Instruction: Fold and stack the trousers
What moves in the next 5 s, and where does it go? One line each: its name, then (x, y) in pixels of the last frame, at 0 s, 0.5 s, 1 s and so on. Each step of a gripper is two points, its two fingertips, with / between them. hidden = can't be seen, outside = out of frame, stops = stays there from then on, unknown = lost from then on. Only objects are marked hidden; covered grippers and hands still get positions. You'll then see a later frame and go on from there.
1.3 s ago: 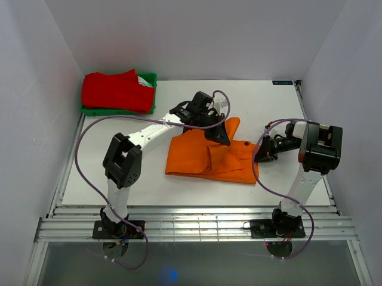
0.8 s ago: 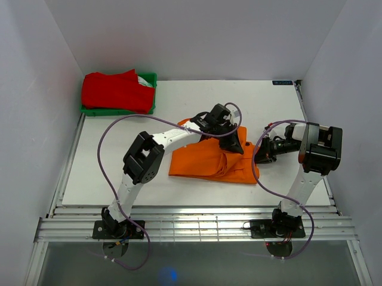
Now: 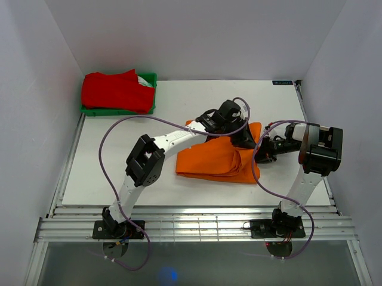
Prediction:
orange trousers: (219, 154) (219, 153) (219, 153) (219, 153) (221, 153) (242, 131) (245, 125) (245, 125) (248, 115) (262, 99) (266, 95)
robot's left gripper: (258, 149)/(258, 149) (255, 159)/(260, 157) (229, 144)/(238, 141) (183, 151)/(189, 151) (182, 168)/(187, 167) (201, 142)/(206, 140) (205, 122)/(211, 122) (182, 113)/(192, 112) (176, 114)/(185, 112) (173, 121)/(183, 119) (172, 123)/(182, 120)
robot's right gripper: (251, 162)/(251, 162) (251, 160)/(253, 162) (277, 146)/(285, 147) (241, 170)/(246, 166) (248, 182)/(254, 178) (269, 146)/(278, 144) (263, 138)/(278, 131) (243, 159)/(258, 153) (227, 141)/(244, 142) (246, 122)/(263, 126) (248, 115)/(265, 119)

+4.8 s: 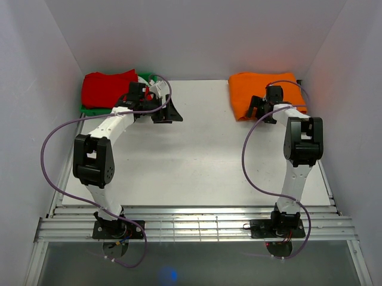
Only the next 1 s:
robot's left gripper: (172, 121)/(182, 119) (167, 124)/(178, 123) (137, 131)/(152, 134)
robot's right gripper: (249, 117)/(265, 121) (248, 113)/(263, 116) (256, 126)/(273, 121)

